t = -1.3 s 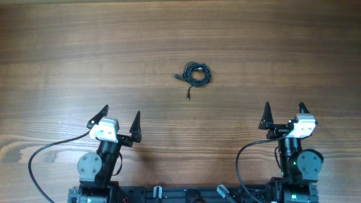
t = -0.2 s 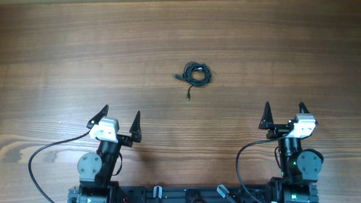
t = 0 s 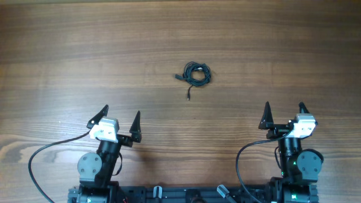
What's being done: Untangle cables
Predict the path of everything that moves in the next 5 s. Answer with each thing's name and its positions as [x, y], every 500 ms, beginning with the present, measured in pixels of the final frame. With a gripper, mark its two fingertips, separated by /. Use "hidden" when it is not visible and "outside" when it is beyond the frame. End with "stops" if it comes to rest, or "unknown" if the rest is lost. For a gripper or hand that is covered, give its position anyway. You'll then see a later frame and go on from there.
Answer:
black coiled cable bundle: [196, 76] [196, 76] [196, 76] [196, 76] [194, 77] [177, 97] [172, 102] [170, 102] [170, 102] [170, 102] [174, 102]
robot's left gripper: [108, 106]/[138, 111] [103, 100]/[134, 105] [125, 56]/[154, 60] [175, 53]/[194, 58] [191, 71]/[193, 72] [160, 99]/[165, 97] [152, 101]/[167, 99] [163, 106]/[163, 106] [151, 103]/[159, 99] [155, 100]/[161, 98] [156, 104]/[165, 100]
robot's right gripper: [268, 103]/[300, 103] [268, 103]/[300, 103] [268, 103]/[300, 103] [268, 103]/[300, 103] [268, 103]/[300, 103] [268, 103]/[300, 103] [268, 103]/[300, 103] [268, 103]/[300, 103] [268, 103]/[300, 103] [270, 101]/[298, 105] [270, 100]/[284, 108]

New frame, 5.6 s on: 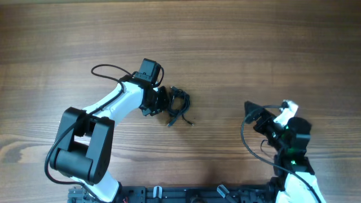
black coiled cable bundle: [178, 104] [179, 102] [163, 88] [157, 103] [157, 107] [158, 107] [152, 94] [154, 92] [168, 85] [176, 88] [170, 95]
robot's left gripper: [164, 109]/[170, 106] [168, 103]/[168, 103] [162, 80]/[162, 80] [146, 118]/[152, 113] [141, 128]/[153, 115] [151, 119]/[155, 112] [146, 103]/[146, 102] [151, 101]/[151, 101] [156, 95]/[156, 94] [179, 101]/[179, 101] [156, 91]/[156, 91]
robot's right gripper: [247, 102]/[262, 111] [250, 88]/[271, 96] [203, 101]/[212, 103] [192, 100]/[209, 105] [202, 96]/[224, 100] [202, 98]/[222, 101] [186, 109]/[196, 109] [161, 113]/[168, 112] [176, 102]/[176, 102] [183, 97]/[183, 98] [184, 95]/[197, 99]

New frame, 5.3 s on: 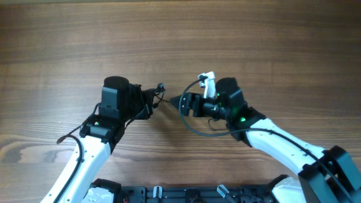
black coiled cable bundle: [156, 96] [165, 97] [170, 87] [174, 81] [176, 82] [179, 86] [184, 95] [191, 111] [181, 105] stops
robot's left gripper: [153, 91]/[153, 91] [164, 95]/[164, 95] [163, 93]/[163, 92] [176, 88]/[176, 88] [168, 85]/[168, 85] [181, 97]/[181, 97] [187, 104]/[187, 104] [192, 113]/[192, 113] [160, 97]/[170, 90] [173, 107]/[190, 98] [171, 103]/[179, 101]
robot's right gripper: [172, 100]/[186, 101] [169, 103]/[169, 103] [189, 94]/[191, 95] [183, 91]/[188, 95] [179, 103]/[179, 103] [192, 89]/[192, 89] [190, 92]/[191, 93] [217, 84]/[226, 89] [218, 84]/[229, 90] stops

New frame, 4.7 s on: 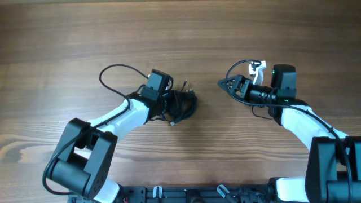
black coiled cable bundle: [182, 104] [182, 104] [172, 91] [155, 74] [154, 79] [161, 80] [181, 74] [187, 83] [170, 76] [166, 83] [167, 86]
robot's left gripper: [171, 104]/[182, 101] [178, 103]/[180, 103] [161, 72]/[161, 72] [145, 85]/[145, 85] [152, 88]/[152, 88] [142, 87]/[142, 87] [173, 79]/[173, 79] [191, 79]/[191, 79] [155, 73]/[155, 73] [159, 79]/[159, 79] [162, 80]/[162, 80]
robot's right gripper: [219, 83]/[230, 90] [219, 84]/[230, 93] [219, 85]/[229, 93] [171, 92]/[183, 91] [153, 98]/[167, 94] [177, 96]/[178, 96] [176, 96]/[176, 96] [189, 83]/[192, 85] [188, 84]/[196, 86] [157, 94]/[170, 93] [156, 89]/[156, 89]

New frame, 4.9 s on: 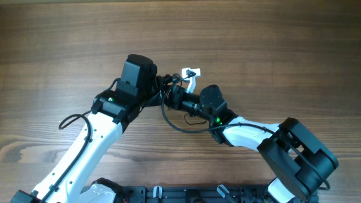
black coiled cable bundle: [167, 86] [165, 89] [176, 90] [179, 87] [177, 86] [189, 97] [201, 82] [197, 84] [193, 91] [181, 92] [162, 89]
robot's left gripper: [162, 80]/[162, 80] [153, 78]/[153, 78] [170, 81]/[170, 81] [199, 96]/[199, 96] [174, 81]/[174, 81] [195, 105]/[195, 105] [182, 84]/[196, 90] [183, 73]/[200, 75] [183, 85]/[194, 85] [188, 91]/[190, 91] [155, 80]/[156, 79]
robot's right gripper: [154, 88]/[157, 89] [171, 102]/[171, 102] [187, 87]/[187, 87] [177, 89]/[179, 90] [214, 79]/[215, 73] [191, 98]/[187, 85] [206, 75]/[206, 75] [201, 80]/[202, 80] [198, 86]/[199, 86] [197, 92]/[198, 91] [178, 100]/[185, 99]

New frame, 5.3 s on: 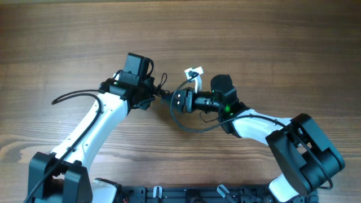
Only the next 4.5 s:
black coiled cable bundle: [156, 90] [171, 86] [174, 92] [169, 91] [164, 90] [165, 90] [170, 91] [170, 90] [142, 91] [144, 99]
robot's left gripper: [149, 91]/[150, 90] [169, 86]/[170, 86] [177, 89]/[177, 89] [181, 83]/[181, 83] [158, 82]/[158, 82] [157, 88]/[157, 87] [163, 89]/[163, 89] [167, 88]/[167, 88] [149, 85]/[149, 85] [135, 99]/[135, 99]
robot's right gripper: [163, 97]/[168, 96] [177, 83]/[178, 83] [179, 91]/[179, 91] [178, 87]/[182, 90] [200, 79]/[209, 84] [164, 107]/[177, 101] [164, 99]/[171, 98] [165, 94]/[170, 94] [179, 114]/[179, 114] [169, 114]/[175, 110]

